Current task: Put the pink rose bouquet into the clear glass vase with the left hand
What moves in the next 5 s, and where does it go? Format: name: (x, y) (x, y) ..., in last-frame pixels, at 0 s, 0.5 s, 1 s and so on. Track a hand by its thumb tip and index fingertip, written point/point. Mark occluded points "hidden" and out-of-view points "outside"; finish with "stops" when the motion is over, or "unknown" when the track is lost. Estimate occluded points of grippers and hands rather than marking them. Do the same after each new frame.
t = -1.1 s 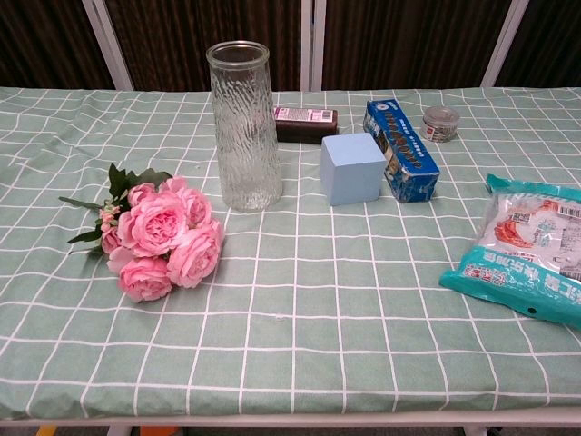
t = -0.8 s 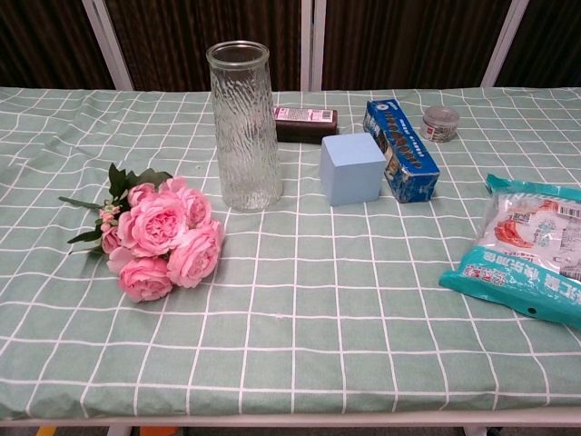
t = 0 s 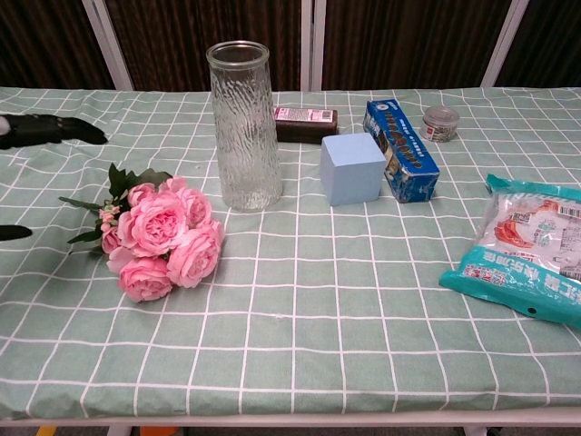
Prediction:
pink rose bouquet: (154, 233) (156, 234) (166, 240) (156, 246) (132, 253) (91, 153) (3, 5) hidden hidden (223, 9) (207, 15)
left robot hand: (31, 233)/(106, 141) (102, 240)/(172, 175) (123, 261)/(197, 189) (119, 253)/(198, 203) (102, 245)/(172, 216) (47, 150)/(125, 109) outside outside outside outside outside

